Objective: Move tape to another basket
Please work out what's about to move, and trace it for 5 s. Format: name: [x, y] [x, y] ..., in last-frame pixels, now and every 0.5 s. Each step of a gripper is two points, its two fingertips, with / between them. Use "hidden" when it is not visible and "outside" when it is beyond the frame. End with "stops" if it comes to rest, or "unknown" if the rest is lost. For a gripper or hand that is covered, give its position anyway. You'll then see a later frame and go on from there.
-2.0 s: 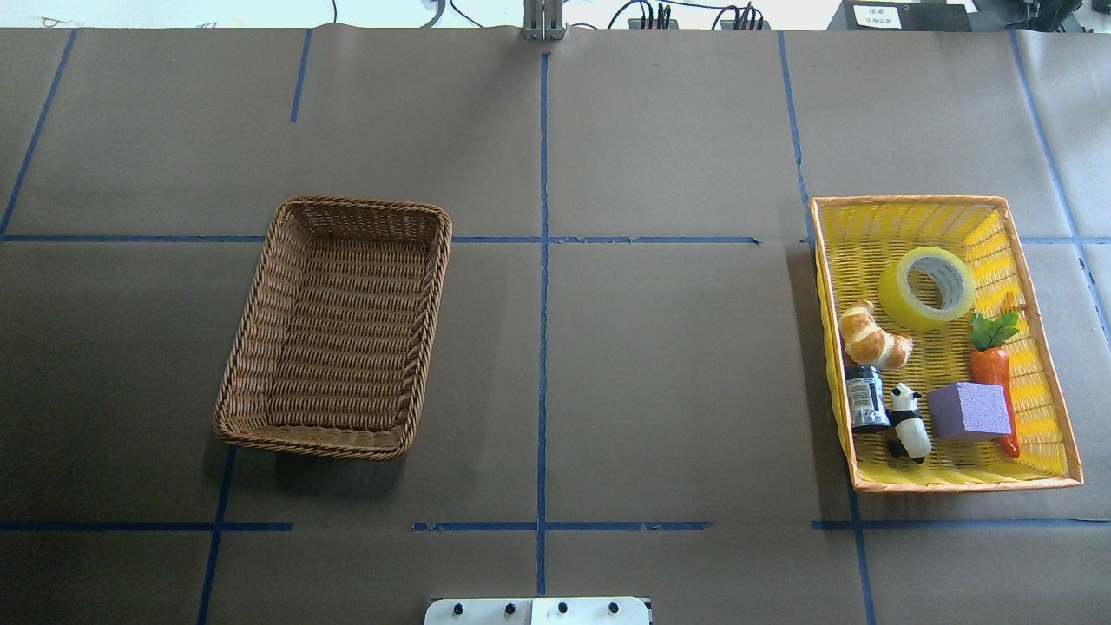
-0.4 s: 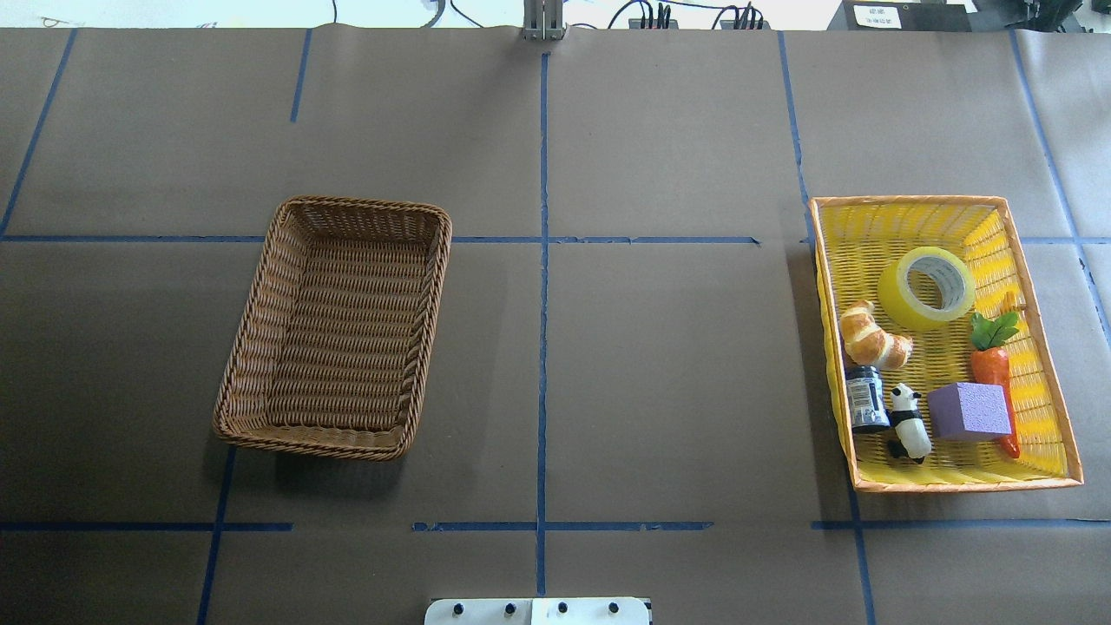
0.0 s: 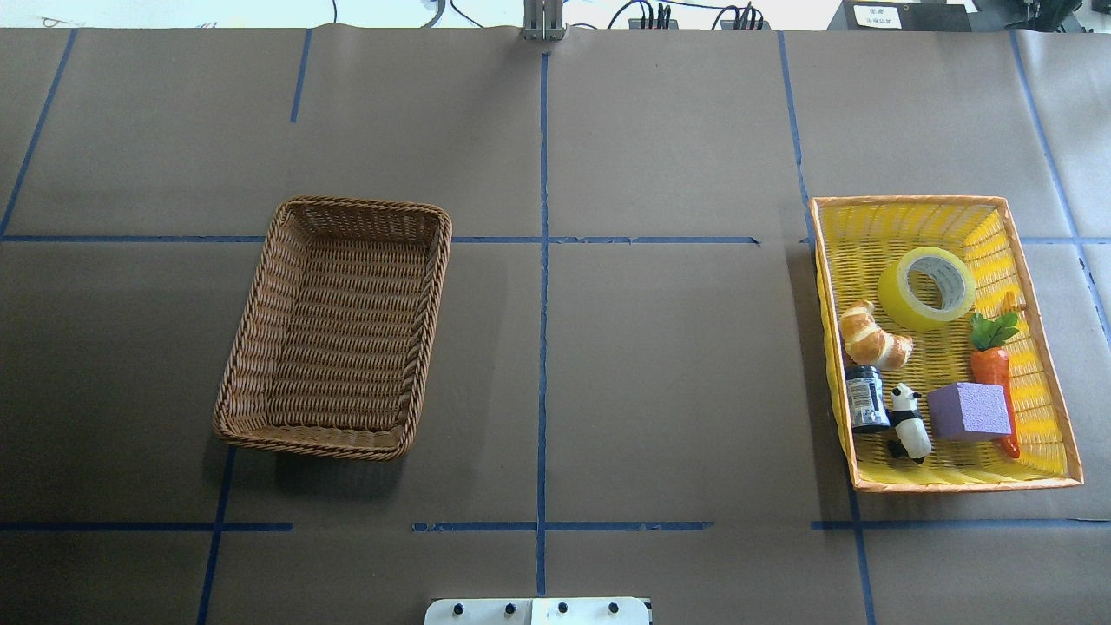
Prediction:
yellow tape roll: [927, 288] [927, 288] [927, 288] [927, 288] [926, 291] [918, 295] [876, 266] [788, 238] [676, 266] [563, 294] [552, 297]
robot's left gripper: outside outside outside outside outside outside outside outside outside [151, 165]/[201, 134] [294, 201]/[344, 167]
robot's right gripper: outside [1022, 300]/[1078, 291] [964, 283]/[1022, 275] [931, 289]/[983, 281] [929, 296]/[967, 291] [940, 294]/[951, 293] [908, 267]/[919, 268] [802, 248]/[814, 253] [632, 307]/[643, 315] [582, 322]/[591, 332] [576, 319]/[584, 330]

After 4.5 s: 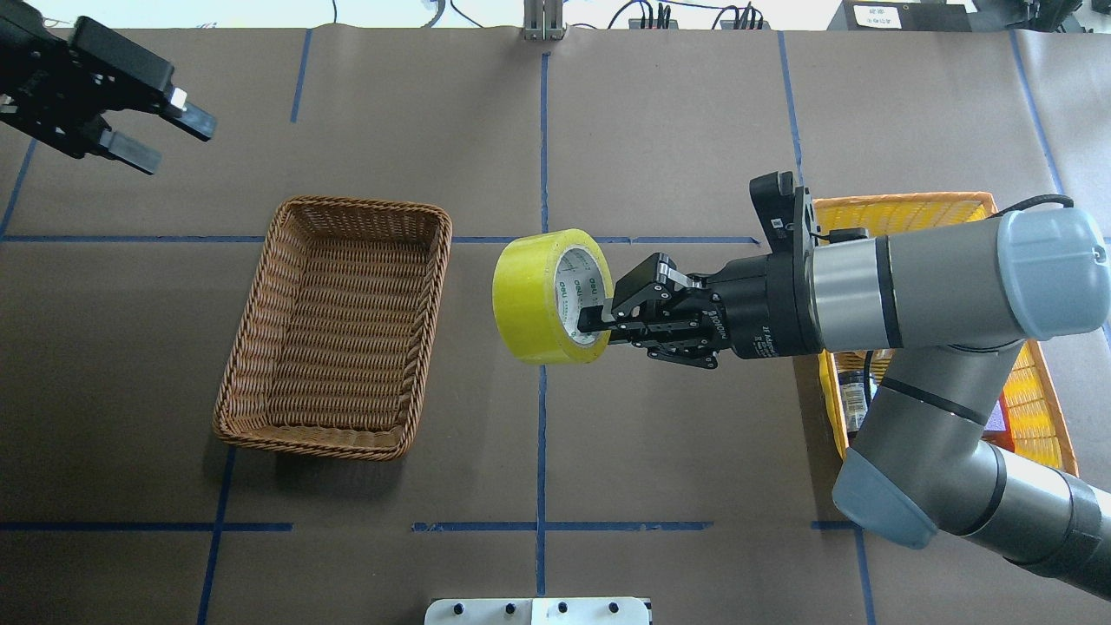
yellow tape roll: [554, 297] [552, 297] [550, 297] [550, 304] [555, 328] [552, 339] [548, 344] [541, 363] [529, 388] [524, 395] [521, 401]
robot's left gripper: [165, 169]/[217, 139] [301, 202]/[350, 166] [328, 214]/[358, 154] [382, 228]/[367, 132] [428, 243]/[381, 136] [451, 275]/[405, 172] [492, 356]/[458, 274] [508, 375]/[475, 296] [520, 379]/[490, 301] [544, 400]/[520, 333] [552, 373]/[548, 361]
robot's right gripper: [581, 322]/[590, 332] [575, 319]/[583, 330] [574, 321]/[581, 334] [573, 340]/[578, 353] [575, 363]/[579, 378] [571, 375]/[575, 390] [568, 380]/[572, 394] [561, 397]/[566, 412] [551, 421]/[556, 435] [547, 427]/[552, 440] [545, 428]/[553, 450]

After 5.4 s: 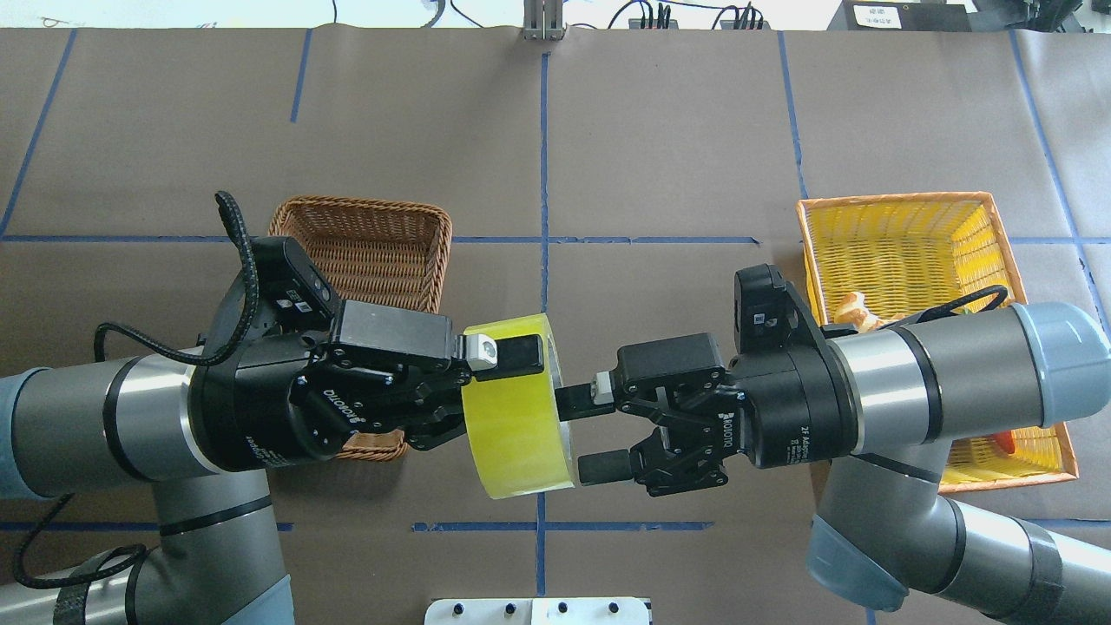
yellow tape roll: [517, 406] [502, 388] [486, 368] [459, 322] [392, 336] [354, 335] [328, 328] [323, 327] [336, 335] stops
robot's left gripper: [547, 360]/[547, 360] [537, 357]/[537, 357] [512, 312]/[512, 312] [498, 287]/[498, 287] [436, 322]/[437, 321] [361, 315]/[361, 315] [352, 313]/[352, 313] [366, 326]/[367, 326] [374, 332]/[376, 332] [373, 338]/[383, 336] [350, 316]/[397, 309]
robot's right gripper: [554, 410]/[575, 467] [598, 403]/[615, 466] [674, 308]/[683, 374] [761, 268]/[776, 319] [832, 254]/[853, 295] [874, 258]/[906, 290] [884, 272]/[919, 301] stops

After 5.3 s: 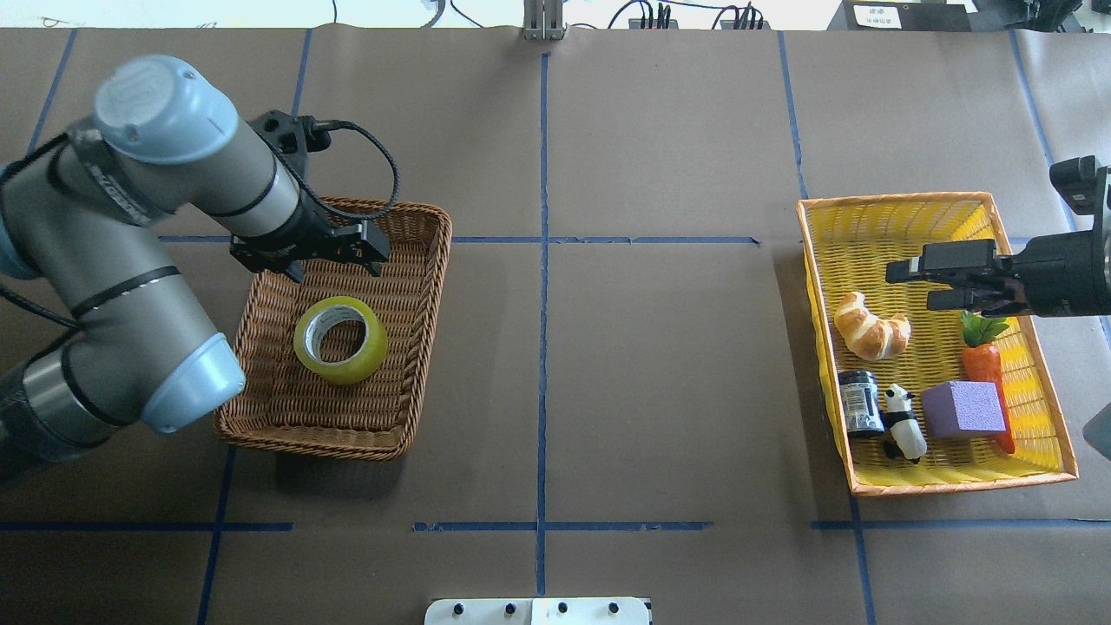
robot's left gripper: [303, 277]/[374, 271] [138, 201]/[212, 219] outside outside outside outside outside outside outside stops
robot's right gripper: [886, 274]/[923, 299] [965, 264]/[1015, 267] outside outside outside outside outside outside outside outside outside

